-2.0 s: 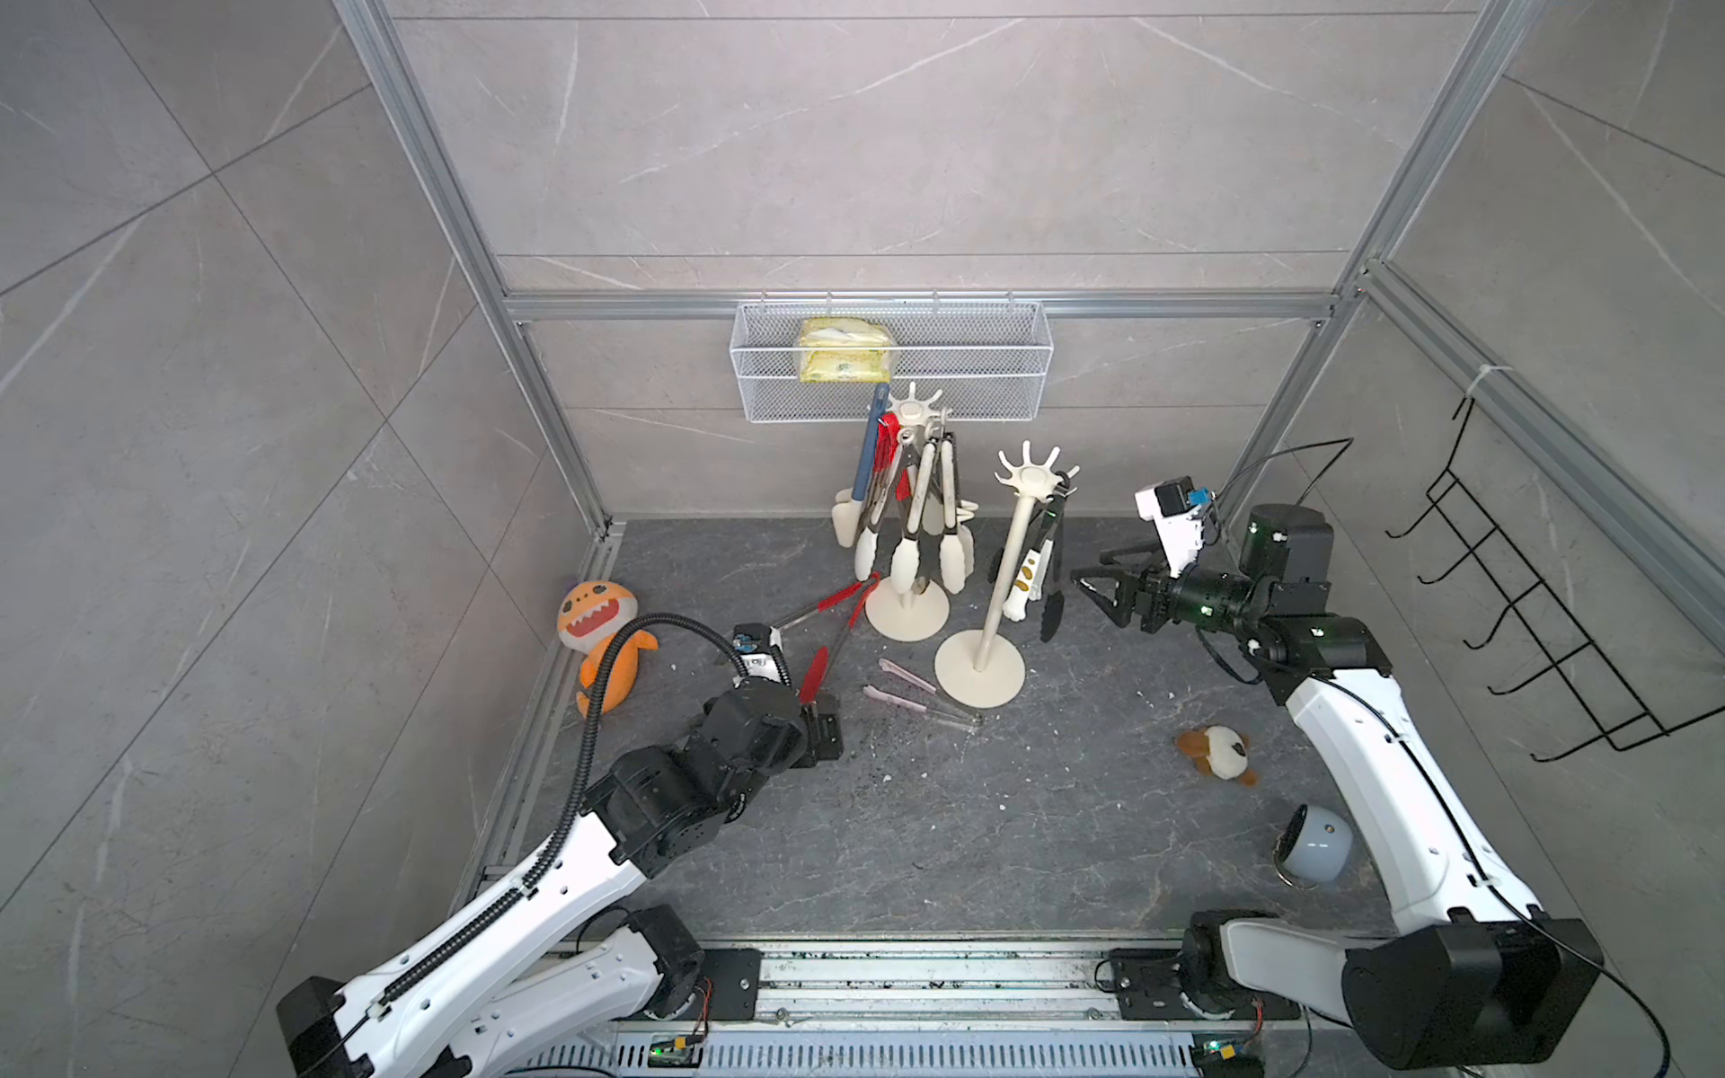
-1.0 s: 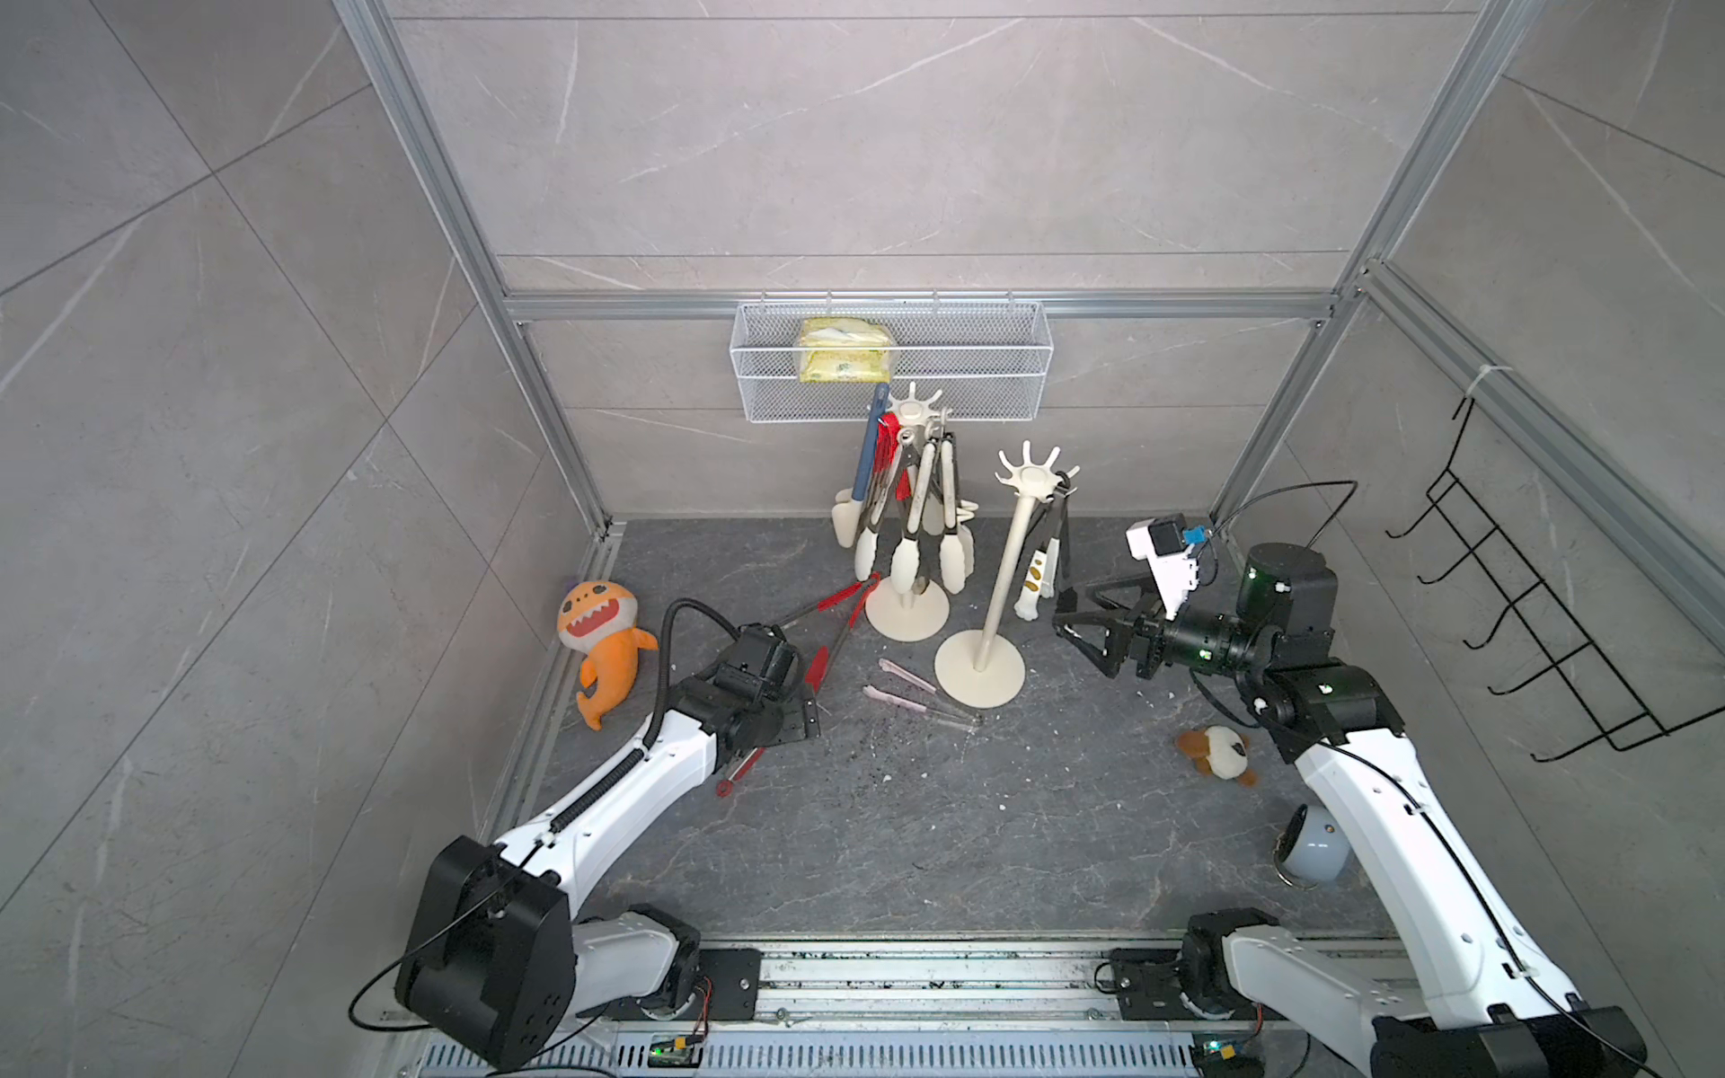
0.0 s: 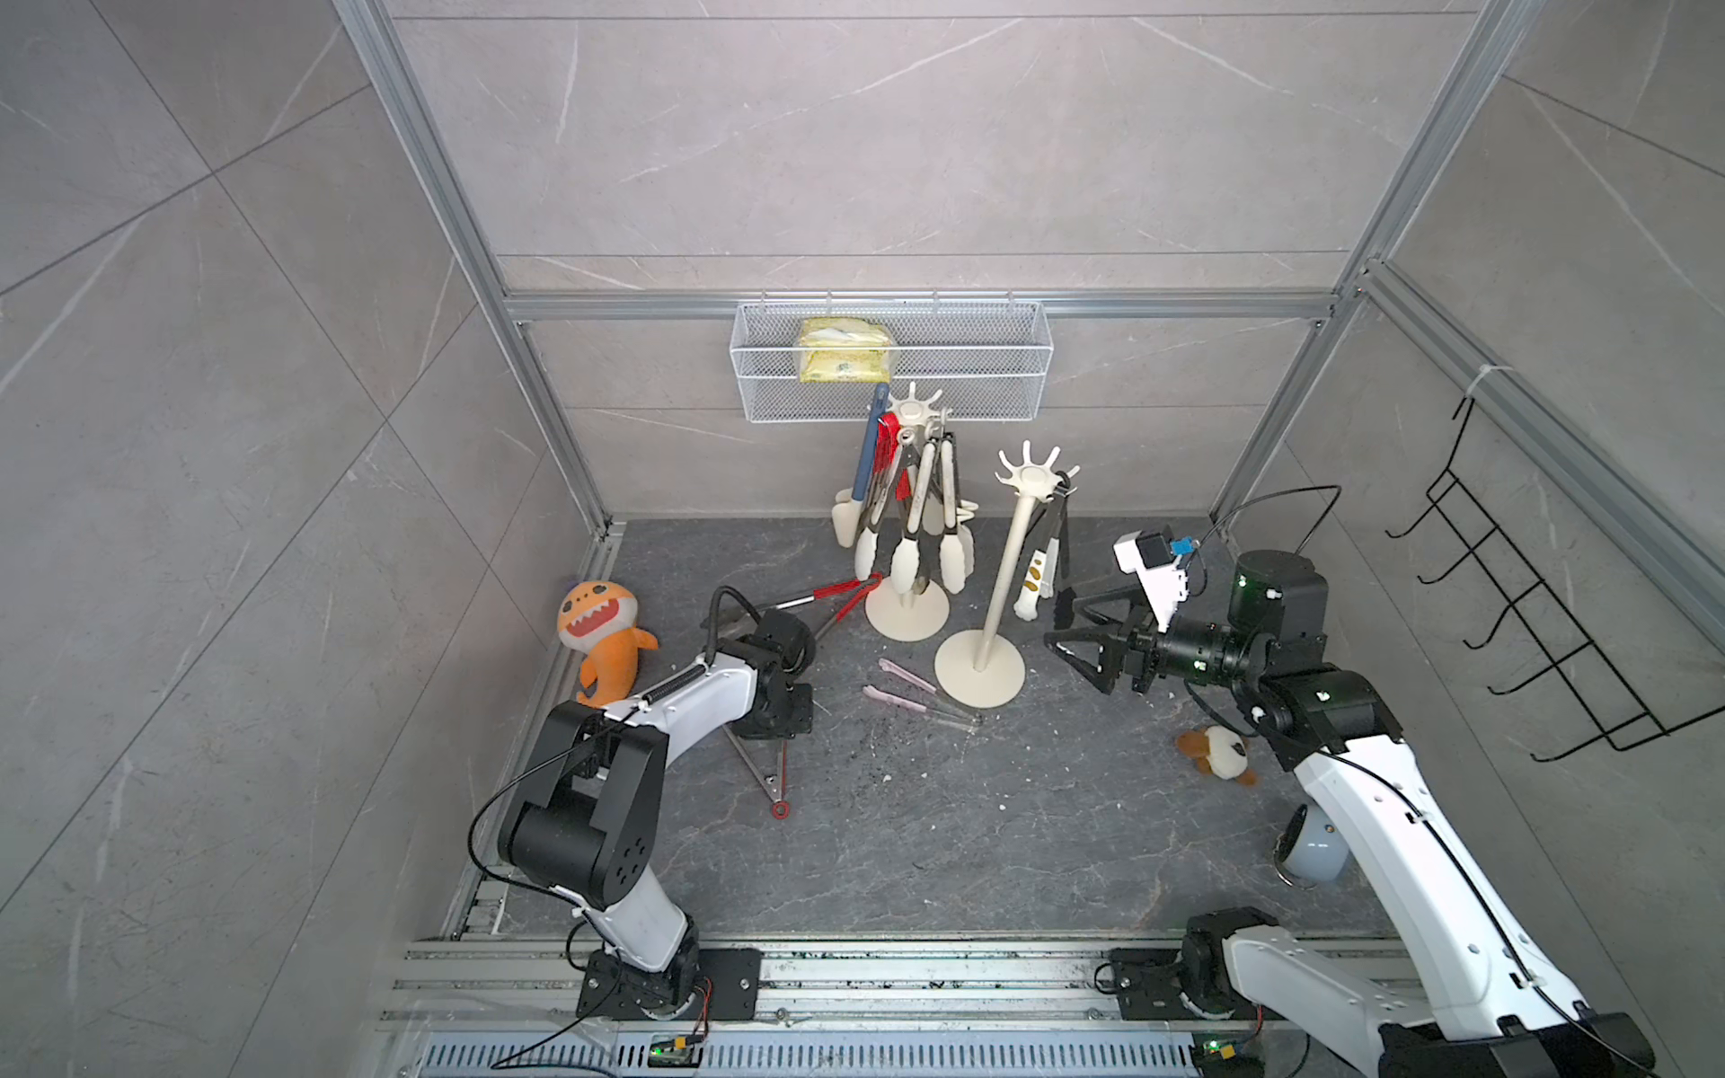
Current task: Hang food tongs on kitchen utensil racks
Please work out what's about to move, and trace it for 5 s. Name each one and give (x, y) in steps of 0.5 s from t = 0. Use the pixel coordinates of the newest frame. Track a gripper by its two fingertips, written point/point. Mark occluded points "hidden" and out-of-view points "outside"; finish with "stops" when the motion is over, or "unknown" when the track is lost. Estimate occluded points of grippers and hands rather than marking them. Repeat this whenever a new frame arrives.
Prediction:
steel tongs with red tips: (760, 738) (769, 752) (780, 756) (787, 755) (787, 758) (786, 763) (784, 763) (784, 763) (783, 771) stops
robot's left gripper: (782, 727)/(789, 727) (791, 733)/(799, 730) (791, 736)/(795, 729) (790, 745)/(791, 737) (801, 747)/(799, 708) (784, 731)/(804, 675) (783, 717)/(836, 711) (787, 744)/(821, 769) (776, 776)/(799, 803) (776, 779)/(791, 798) (784, 779)/(789, 785)
robot's right gripper: (1045, 638)/(1073, 605) (1043, 642)/(1070, 608) (1038, 654)/(1063, 616) (1035, 676)/(1060, 635) (1031, 687)/(1055, 642) (1027, 693)/(1050, 647) (1025, 693)/(1047, 646) (1022, 693)/(1042, 646) stops

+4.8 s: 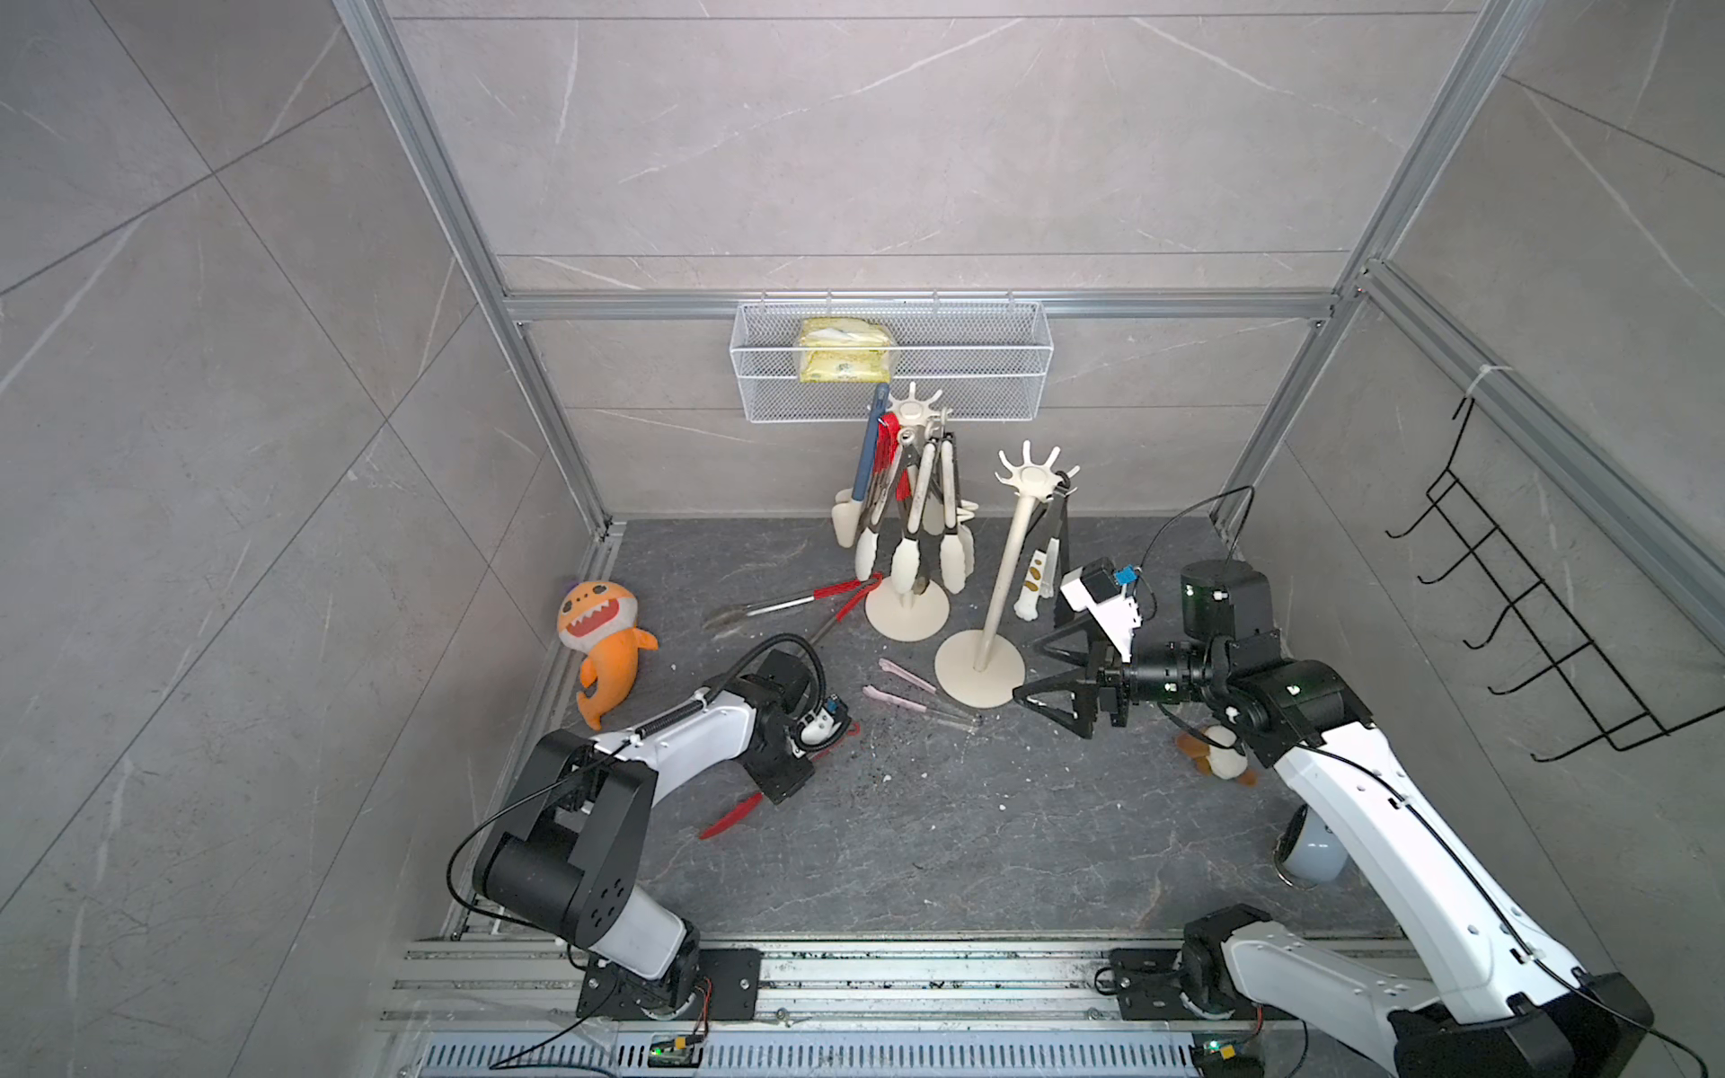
steel tongs with red tips: (776, 782) (782, 771) (809, 714) (868, 662) (896, 619) (930, 586) (949, 570) (950, 568) (954, 566) (959, 566) (970, 566)
robot's left gripper: (784, 779)/(789, 785) (791, 762)/(796, 768) (813, 706)/(819, 712) (883, 668)/(889, 675) (924, 645)/(932, 652) (983, 609)/(991, 616) (991, 594)/(1000, 600) (986, 595)/(995, 601) (989, 586)/(998, 591) (981, 590)/(990, 595) (975, 594)/(997, 607)

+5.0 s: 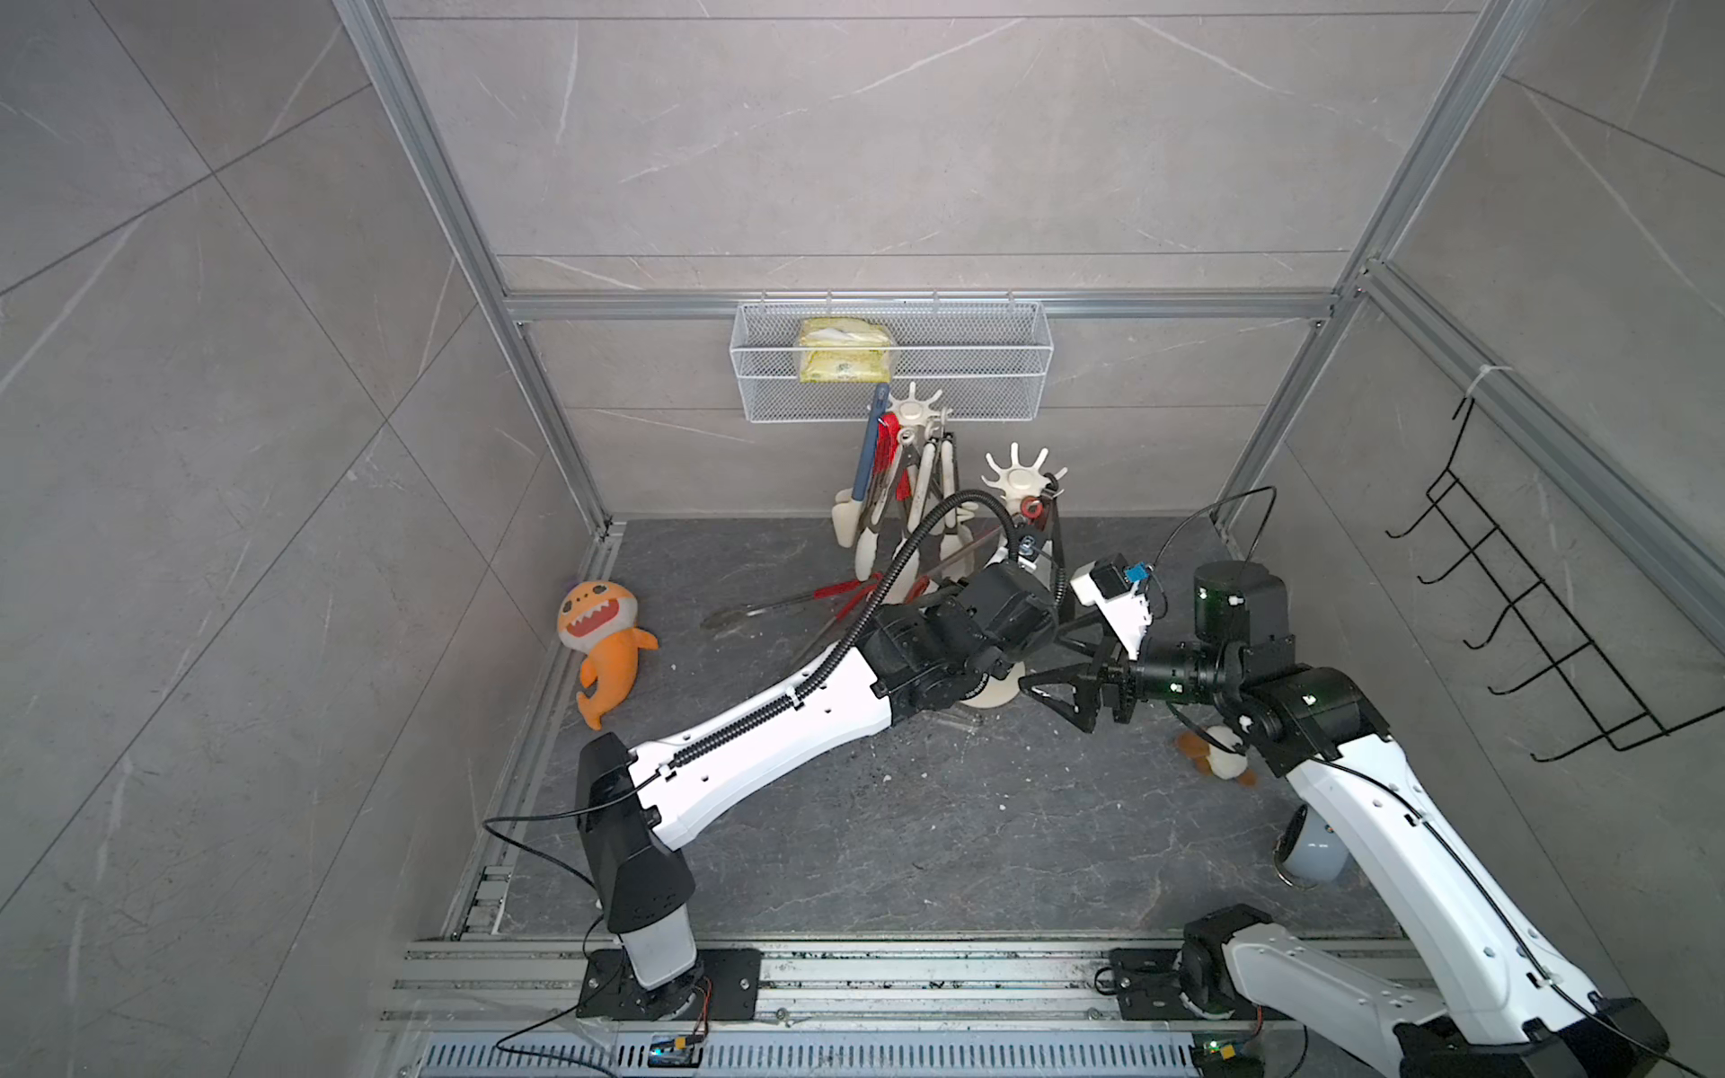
steel tongs with red tips: (970, 566) (1019, 569) stops
robot's left gripper: (973, 595)/(998, 609) (937, 596)/(995, 626) (744, 618)/(812, 632) (747, 651)/(802, 658) (765, 643)/(804, 650) (790, 629)/(821, 636) (799, 631)/(828, 637) (803, 634)/(828, 640) (805, 639)/(821, 643) (813, 645)/(818, 647) (803, 668)/(807, 668)
robot's right gripper: (1020, 683)/(1048, 635) (1017, 681)/(1045, 635) (1008, 651)/(1032, 609) (1011, 650)/(1033, 608) (1015, 655)/(1037, 613) (1017, 664)/(1041, 624) stops

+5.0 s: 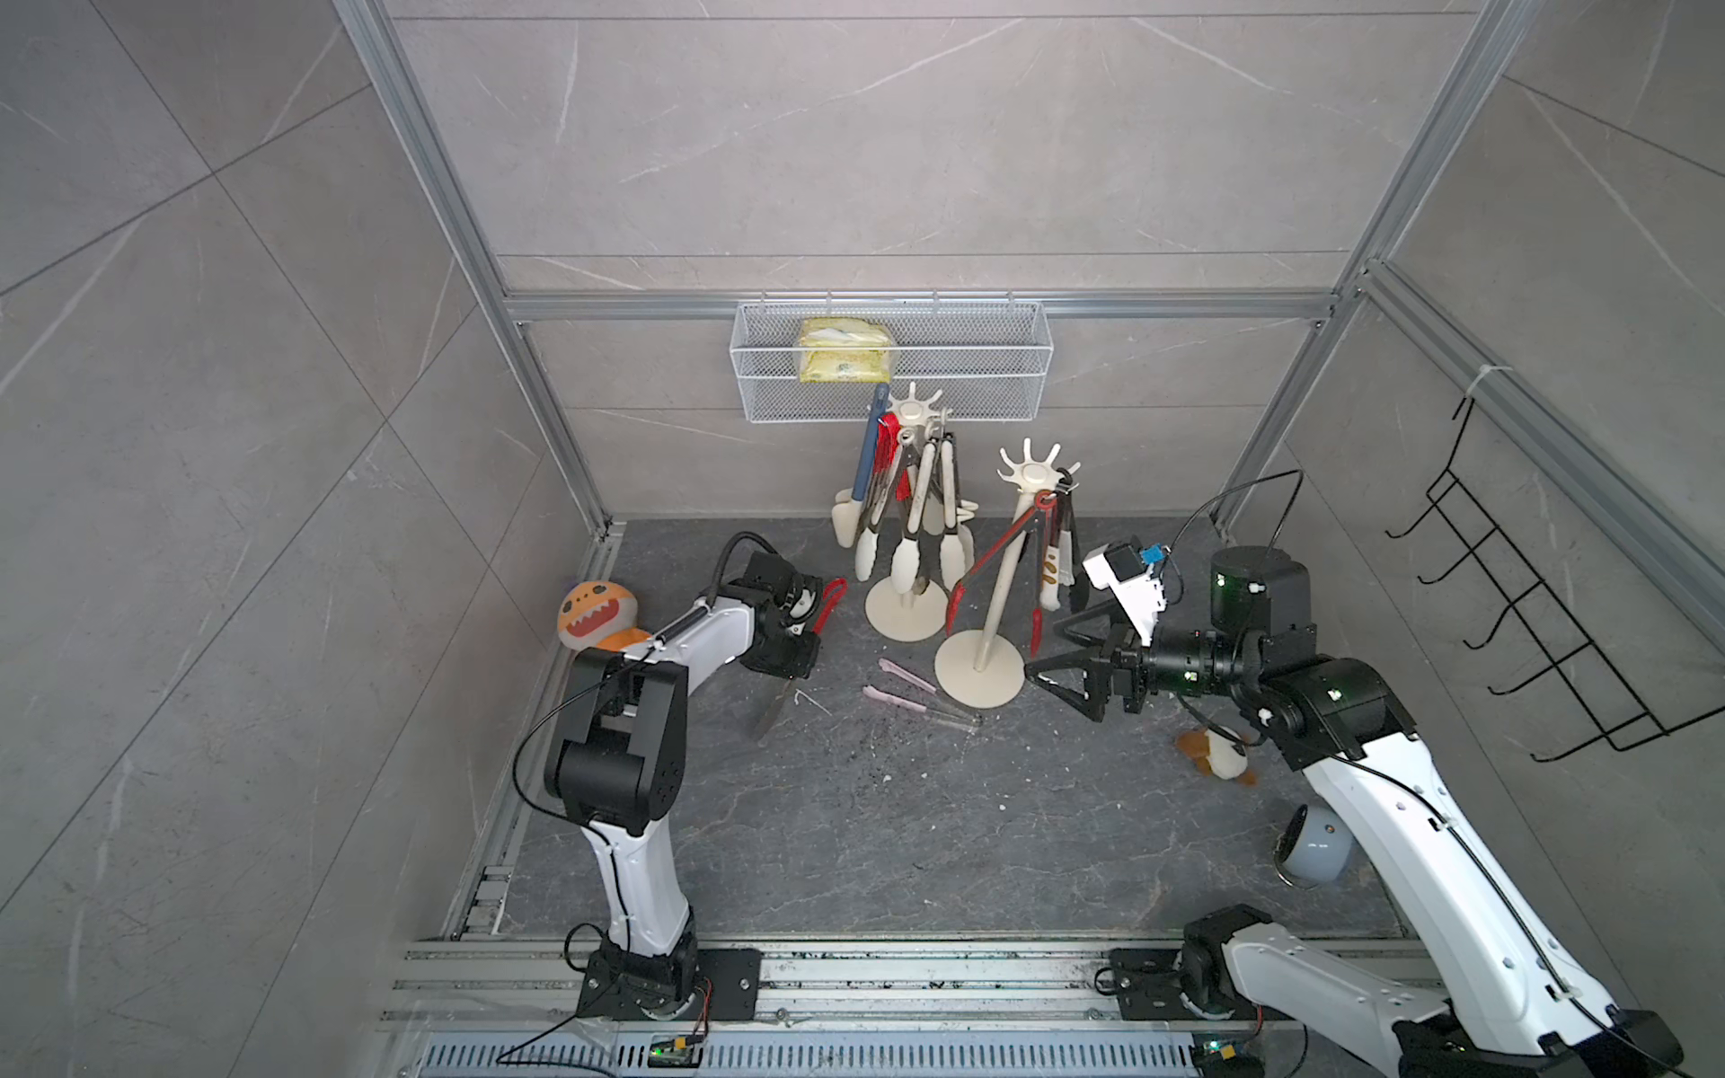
red-handled tongs with grey tips: (790, 644) (771, 628) (778, 600) (836, 577) (893, 554) (953, 557) (969, 564) (970, 563) (973, 565) (983, 573) (994, 584)
robot's left gripper: (802, 667)/(806, 668) (786, 658)/(790, 658) (779, 627)/(783, 628) (844, 614)/(849, 615) (902, 607)/(907, 610) (953, 625)/(957, 628) (961, 632)/(965, 634) (965, 627)/(969, 629) (969, 631)/(973, 633) (965, 630)/(978, 636) (947, 621)/(988, 639)
robot's right gripper: (1026, 670)/(1053, 628) (1025, 670)/(1052, 627) (1020, 661)/(1048, 619) (1024, 650)/(1057, 607) (1035, 636)/(1075, 590) stops

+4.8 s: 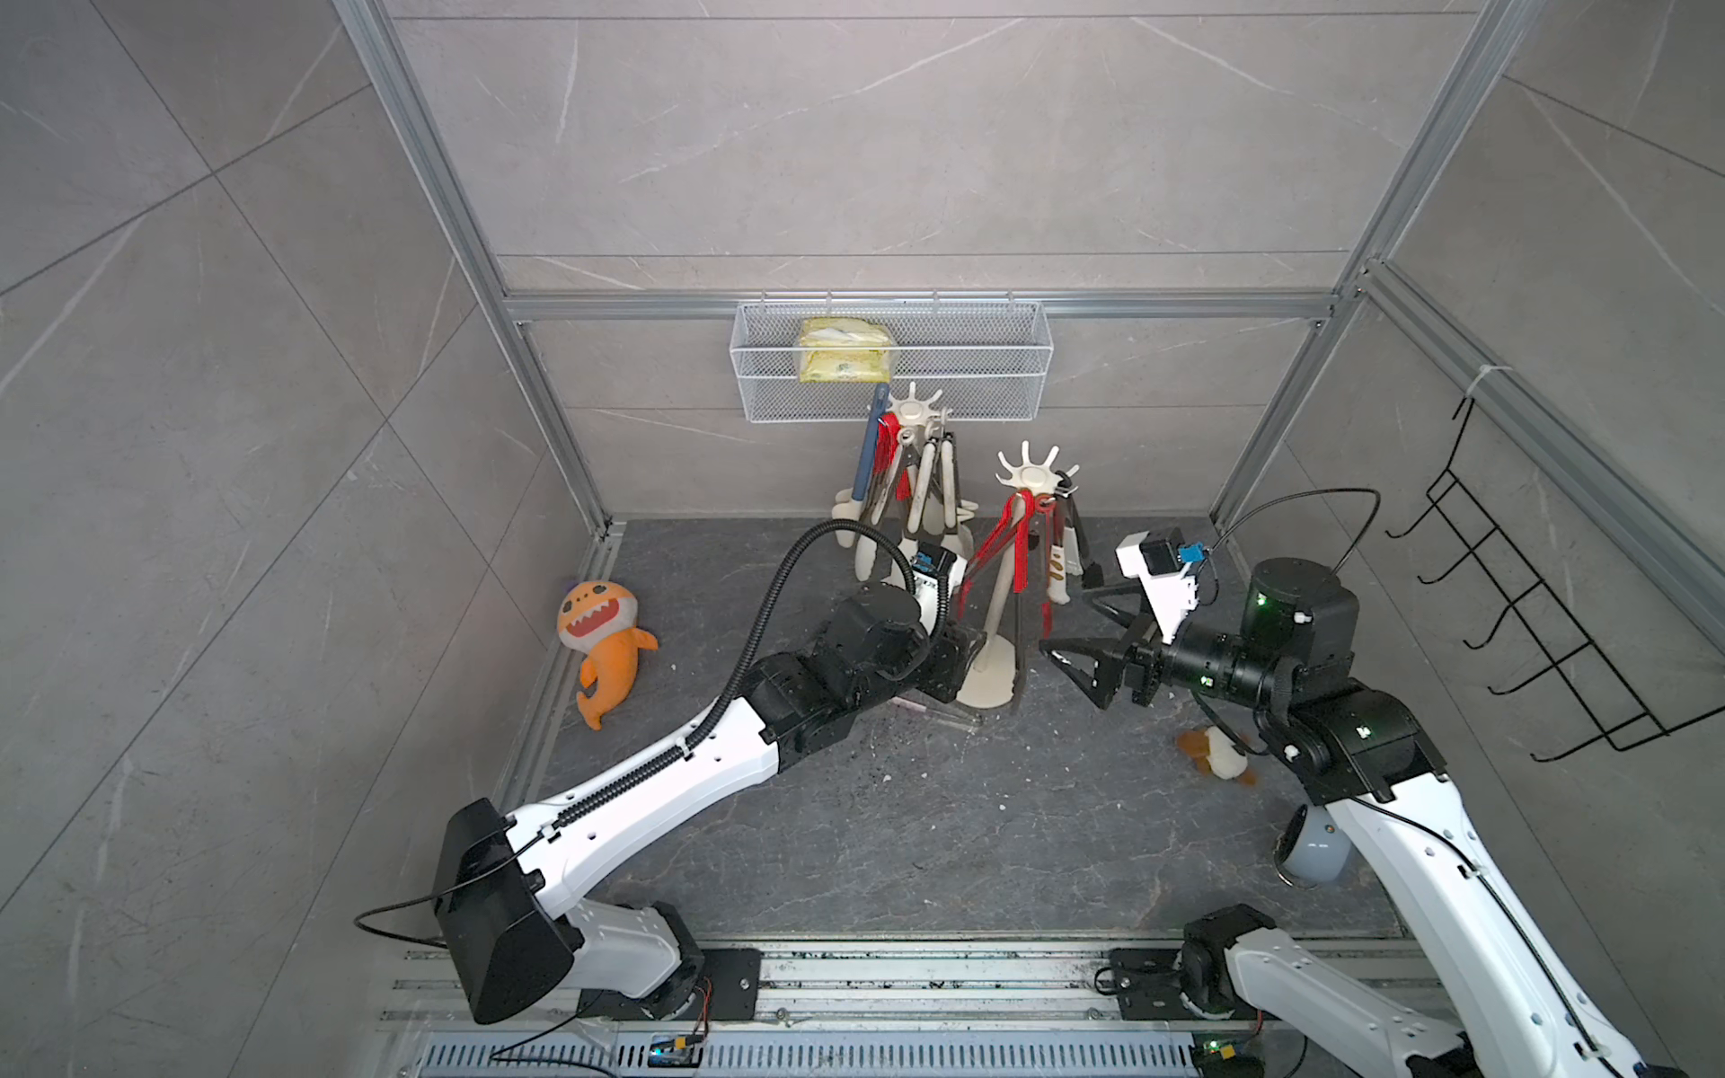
small pink-tipped tongs: (919, 698) (919, 698) (919, 698) (919, 698) (919, 698) (919, 698) (919, 698) (919, 698) (917, 701) (899, 716) (887, 725)
robot's left gripper: (955, 625)/(985, 638) (919, 629)/(969, 646) (881, 664)/(929, 678) (845, 676)/(881, 699) (848, 688)/(870, 720) (860, 692)/(874, 725) (873, 679)/(884, 710) (876, 685)/(884, 712) (874, 699)/(879, 715) (858, 736)/(860, 743) (832, 779)/(836, 785)

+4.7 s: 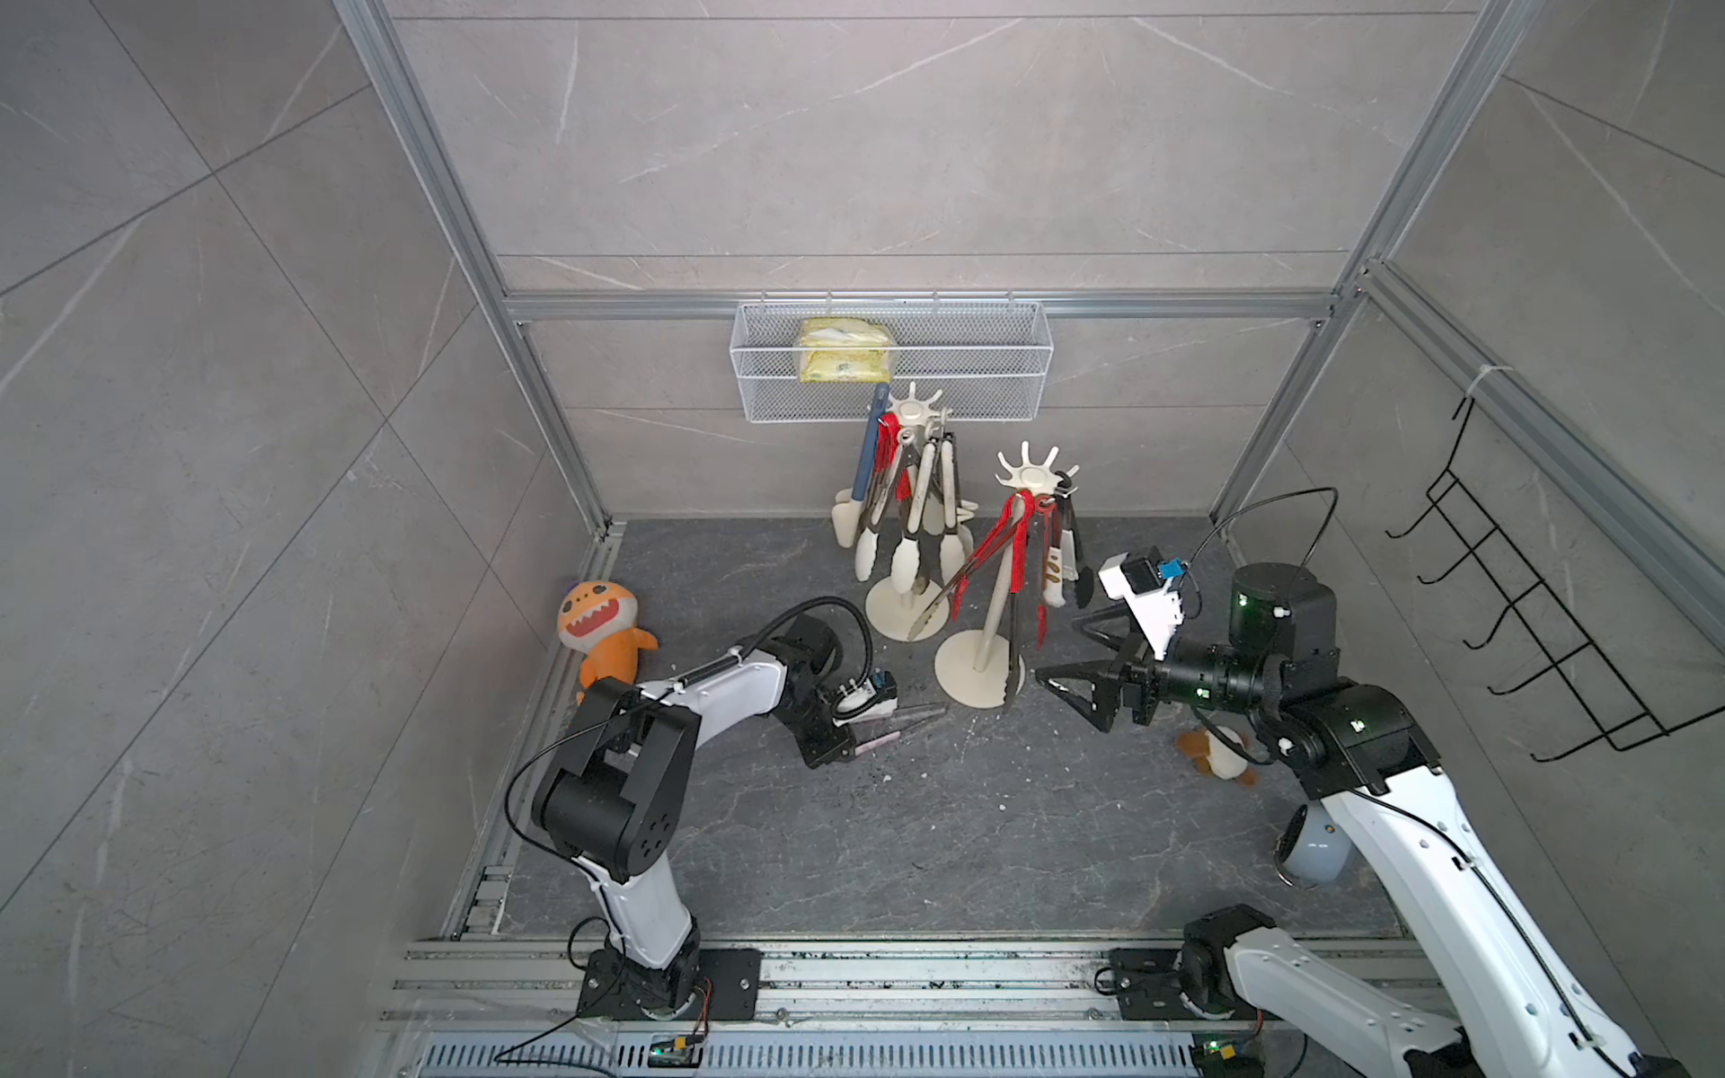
small pink-tipped tongs: (887, 725) (887, 725) (887, 725) (887, 725) (885, 730) (876, 740) (870, 736) (868, 711) (872, 650) (879, 577) (898, 526)
robot's left gripper: (847, 754)/(850, 760) (827, 771)/(841, 788) (860, 727)/(881, 753) (867, 742)/(885, 764) (870, 748)/(878, 757) (866, 765)/(869, 769) (853, 771)/(856, 774) (856, 739)/(860, 742) (862, 692)/(866, 695) (869, 628)/(873, 631) (900, 584)/(903, 587)

